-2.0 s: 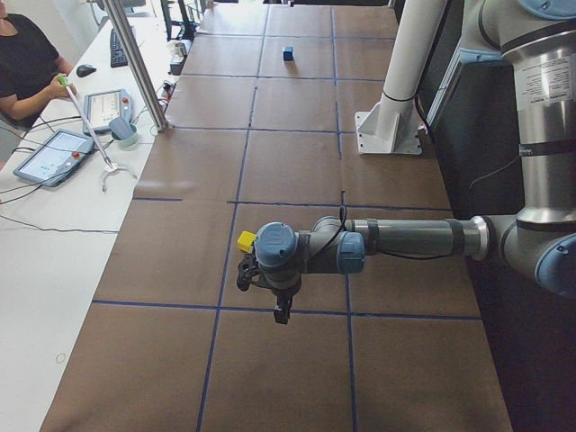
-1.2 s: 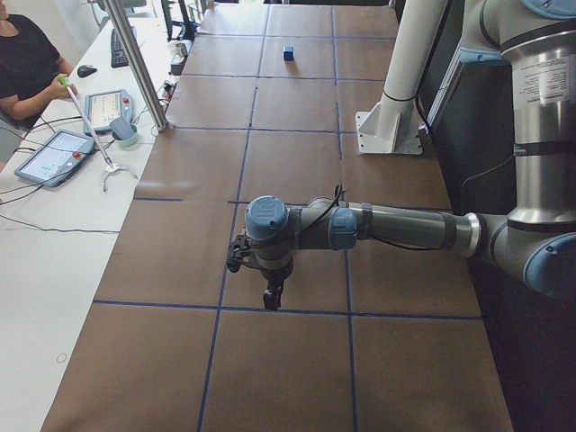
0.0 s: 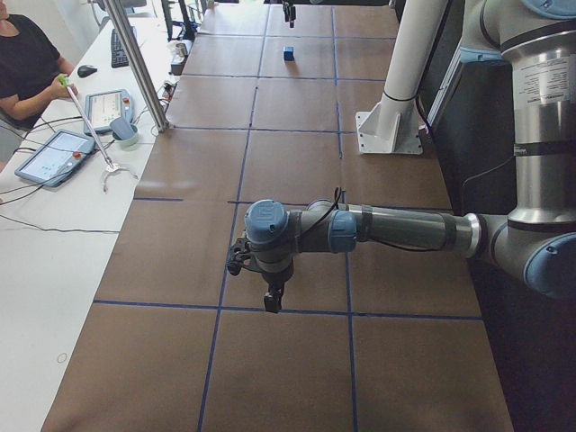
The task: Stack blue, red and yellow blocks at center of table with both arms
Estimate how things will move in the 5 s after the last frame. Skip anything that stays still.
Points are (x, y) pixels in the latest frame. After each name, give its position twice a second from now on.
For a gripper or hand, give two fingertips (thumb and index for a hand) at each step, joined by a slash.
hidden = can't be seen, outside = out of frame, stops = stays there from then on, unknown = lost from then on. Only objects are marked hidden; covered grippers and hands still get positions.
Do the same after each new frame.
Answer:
blue block: (288, 54) (288, 54) (288, 54) (288, 62) (288, 73) (288, 84) (287, 97) (286, 110) (285, 123) stops
robot's left gripper: (278, 307)/(287, 276) (278, 307)/(287, 275) (278, 306)/(287, 275) (278, 305)/(287, 274) (277, 304)/(287, 273) (277, 304)/(287, 273) (279, 305)/(288, 274) (279, 306)/(288, 275) (279, 304)/(288, 273) (277, 298)/(287, 268) (273, 273)/(285, 246)
robot's right gripper: (291, 29)/(287, 24) (288, 46)/(286, 39) (290, 54)/(288, 46) (291, 61)/(290, 53) (285, 60)/(284, 55) (286, 79)/(286, 75) (283, 120)/(286, 115) (282, 129)/(284, 124) (283, 133)/(286, 126) (279, 124)/(283, 115) (274, 85)/(279, 79)

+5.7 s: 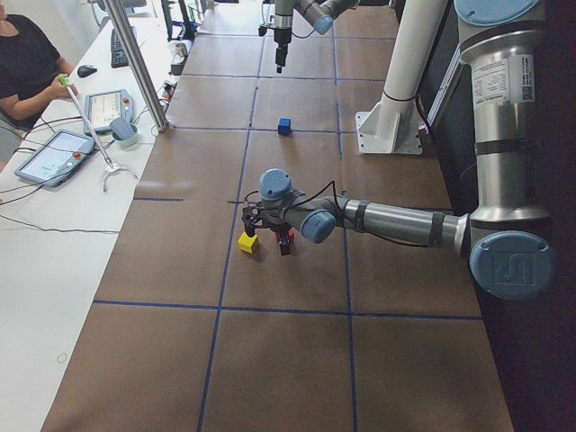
red block: (284, 236) (284, 236) (282, 231) (278, 215) (274, 200) (273, 180) (278, 152) (283, 124) (284, 115) stops
robot's left gripper: (286, 251)/(282, 227) (288, 240)/(277, 220) (291, 243)/(279, 224) (291, 244)/(279, 226) (282, 231)/(276, 220) (281, 179)/(277, 169) (291, 128)/(291, 119) (287, 120)/(288, 112) (283, 122)/(284, 114) stops
robot's right gripper: (278, 74)/(282, 68) (279, 75)/(283, 68) (280, 76)/(283, 69) (280, 75)/(284, 69) (280, 74)/(283, 68) (278, 65)/(281, 59) (278, 57)/(281, 51) stops

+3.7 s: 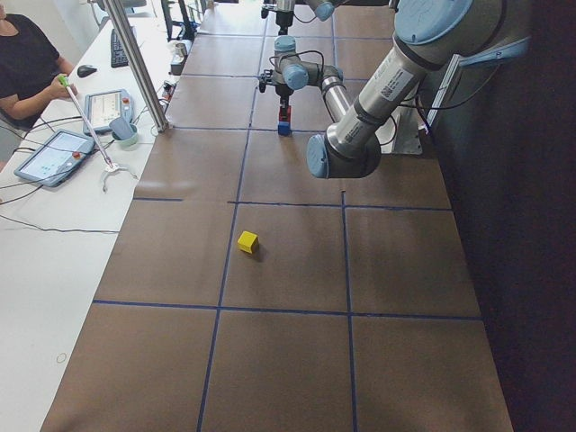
human hand on the right: (68, 73)/(72, 79) (68, 73)/(72, 79) (68, 73)/(72, 79) (68, 73)/(72, 79) (68, 73)/(72, 79) (68, 73)/(72, 79) (56, 60)/(57, 65) (37, 40)/(36, 45) (19, 21)/(14, 24) (16, 16)/(10, 20) (35, 36)/(32, 42)
robot's left gripper: (285, 121)/(286, 113) (282, 123)/(283, 115) (282, 124)/(283, 116) (283, 123)/(284, 115) (283, 121)/(285, 108) (281, 128)/(284, 113) (270, 169)/(279, 153) (252, 214)/(265, 198) (241, 240)/(254, 221) (244, 247)/(256, 227) (245, 247)/(256, 227)

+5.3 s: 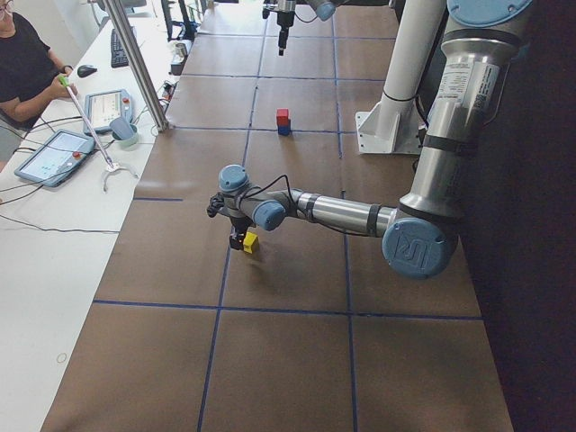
yellow block: (248, 241) (248, 241) (245, 220) (250, 182) (274, 128) (285, 104) (285, 103) (283, 105) stops
robot's left gripper: (243, 249)/(254, 228) (242, 252)/(252, 233) (243, 245)/(249, 233) (243, 183)/(246, 171) (270, 128)/(271, 118) (284, 108)/(284, 100) (283, 108)/(283, 100) stops

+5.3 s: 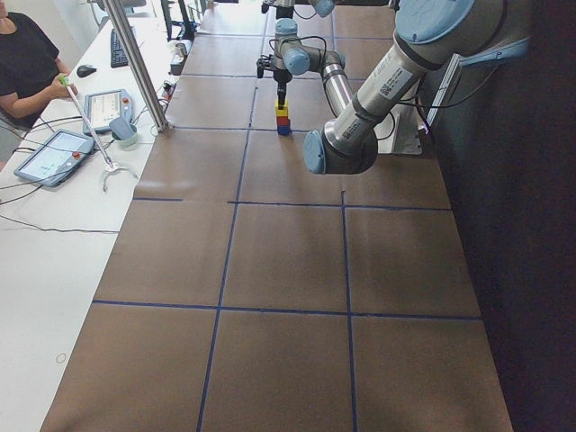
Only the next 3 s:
robot's left gripper: (281, 110)/(281, 96) (281, 111)/(281, 95) (281, 157)/(288, 140) (263, 215)/(276, 194) (255, 288)/(269, 259) (262, 300)/(270, 268) (258, 300)/(266, 269)
robot's right gripper: (279, 52)/(282, 46) (276, 45)/(279, 39) (275, 24)/(275, 18) (283, 7)/(281, 0) outside (292, 2)/outside (295, 2)/outside

